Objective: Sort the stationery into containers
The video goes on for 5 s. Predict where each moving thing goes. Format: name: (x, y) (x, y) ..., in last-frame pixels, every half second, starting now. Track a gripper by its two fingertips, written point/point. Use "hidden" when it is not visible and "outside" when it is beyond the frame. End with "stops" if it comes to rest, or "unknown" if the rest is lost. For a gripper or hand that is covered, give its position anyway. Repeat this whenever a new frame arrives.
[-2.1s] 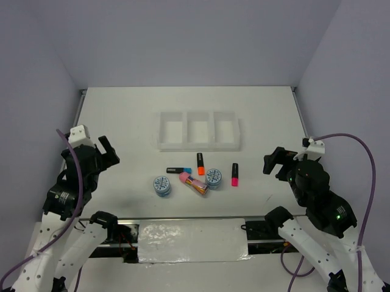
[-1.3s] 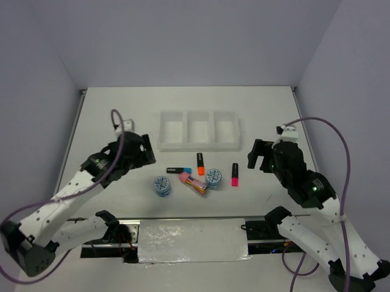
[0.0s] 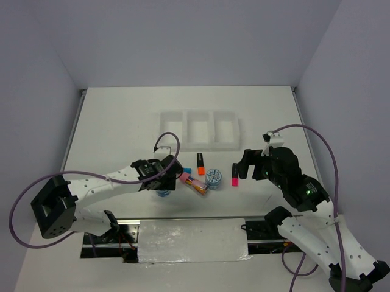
blue round jar: (163, 186) (160, 169) (167, 127) (170, 118) (171, 122) hidden hidden (171, 124) stops
blue round jar: (213, 179) (213, 179) (213, 179) (213, 179) (213, 179) (213, 179) (213, 179) (213, 179) hidden (213, 179) (212, 171)
robot's left gripper: (153, 183)/(171, 184) (148, 172)/(166, 172) (159, 114)/(176, 112) (161, 116)/(176, 114) (163, 120)/(178, 118) (162, 120)/(181, 117) (179, 125)/(202, 127) (207, 167)/(227, 178) (204, 169)/(223, 179) (209, 169)/(223, 176) (211, 166)/(225, 173)
robot's right gripper: (235, 164)/(256, 163) (236, 164)/(256, 162) (236, 164)/(256, 162) (235, 165)/(256, 163) (234, 166)/(254, 164) (232, 168)/(252, 165) (237, 165)/(258, 163) (262, 156)/(284, 159) (257, 160)/(279, 161) (256, 160)/(278, 161) (254, 161)/(276, 161)

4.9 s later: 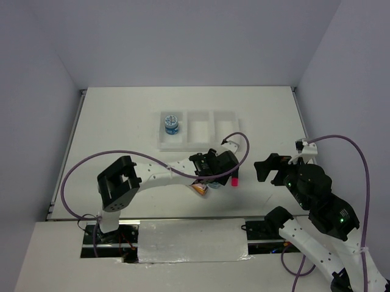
blue round jar: (214, 178) (206, 149) (171, 120) (170, 127) (172, 131) (173, 133) hidden hidden (172, 134) stops
pink-capped black highlighter: (235, 175) (235, 175) (235, 175) (235, 175) (235, 175) (235, 175) (235, 175) (235, 175) (235, 175) (233, 171) (228, 165)
robot's left gripper: (210, 168)/(224, 175) (200, 143)/(216, 148) (158, 112)/(174, 111) (160, 120)/(175, 119) (163, 124)/(178, 123) (165, 125)/(180, 124) (160, 126)/(180, 125) (155, 144)/(178, 143) (154, 157)/(176, 157) (161, 157)/(183, 157) (210, 149)/(228, 150)
robot's right gripper: (254, 161)/(276, 161) (253, 161)/(275, 161) (248, 163)/(270, 163) (245, 163)/(266, 162) (242, 163)/(264, 162) (242, 164)/(263, 162) (239, 164)/(260, 162) (228, 162)/(249, 162) (229, 171)/(243, 172) (233, 174)/(238, 175) (225, 158)/(231, 158)

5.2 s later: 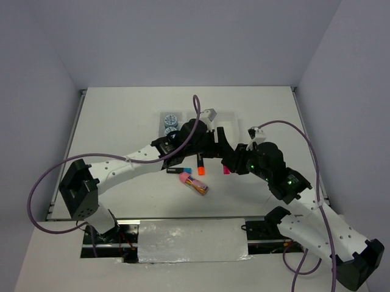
pink-capped black highlighter: (226, 162) (224, 147) (206, 126) (201, 128) (202, 130) hidden (202, 130) (202, 130) (202, 130) hidden (205, 130)
orange-capped black highlighter: (200, 164) (200, 164) (200, 164) (200, 164) (200, 164) (200, 164) (201, 164) (207, 165) (211, 151) (201, 130) (193, 132)
robot's left gripper: (219, 150)/(233, 150) (225, 139)/(229, 139) (198, 110)/(201, 110) (191, 118)/(207, 118) (194, 135)/(209, 135) (192, 152)/(205, 152) (196, 162)/(206, 162) (203, 164)/(210, 165) (212, 145)/(219, 145) (195, 119)/(202, 118) (182, 121)/(201, 118)
robot's right gripper: (222, 160)/(227, 160) (218, 160)/(235, 159) (227, 161)/(246, 161) (226, 161)/(246, 161) (228, 163)/(248, 162) (230, 163)/(249, 162) (228, 163)/(247, 163) (228, 163)/(247, 163) (228, 164)/(247, 163) (228, 164)/(247, 163) (225, 166)/(244, 164)

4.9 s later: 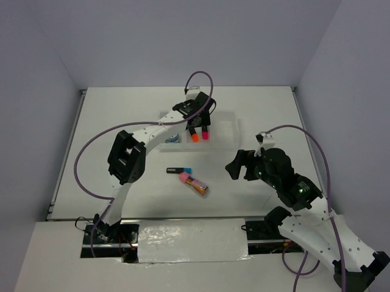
blue-capped black highlighter: (179, 170) (179, 170) (179, 170) (178, 171) (177, 172) (180, 169) (190, 151) (201, 130) hidden (198, 134) (198, 134)
pink-capped clear tube of pens: (194, 184) (194, 184) (194, 184) (194, 184) (192, 187) (190, 191) (193, 184) (197, 176) (198, 175) (197, 177) (193, 185)
robot's left gripper: (184, 123)/(202, 120) (151, 151)/(165, 139) (166, 166)/(174, 156) (173, 171)/(181, 163) (172, 176)/(178, 169) (174, 173)/(179, 168) (187, 152)/(193, 147) (195, 116)/(203, 115) (197, 117)/(204, 118) (184, 120)/(201, 119) (143, 124)/(166, 119)
robot's right gripper: (226, 166)/(245, 164) (221, 166)/(239, 165) (221, 166)/(238, 165) (221, 167)/(239, 165) (221, 167)/(239, 165) (222, 167)/(240, 165) (223, 167)/(241, 165) (228, 168)/(246, 166) (227, 169)/(245, 166) (220, 170)/(238, 166) (193, 186)/(207, 171)

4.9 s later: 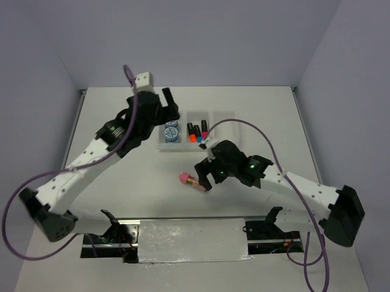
pink-capped clear tube of pens: (194, 182) (191, 189) (197, 180) (230, 120) (229, 124) (226, 125) (227, 128) stops
robot's left gripper: (154, 112)/(177, 106) (126, 153)/(149, 148) (120, 162)/(144, 160) (115, 161)/(138, 157) (116, 161)/(139, 158) (120, 160)/(143, 158) (120, 160)/(144, 158) (114, 159)/(138, 155) (90, 156)/(114, 146) (79, 163)/(102, 152) (84, 163)/(107, 153)
robot's right gripper: (200, 182)/(215, 169) (191, 193)/(201, 179) (191, 193)/(198, 184) (226, 126)/(238, 124) (225, 128)/(236, 127) (222, 128)/(232, 127) (217, 128)/(234, 127) (222, 119)/(242, 119) (271, 145)/(296, 145) (269, 160)/(294, 159) (269, 157)/(293, 158)

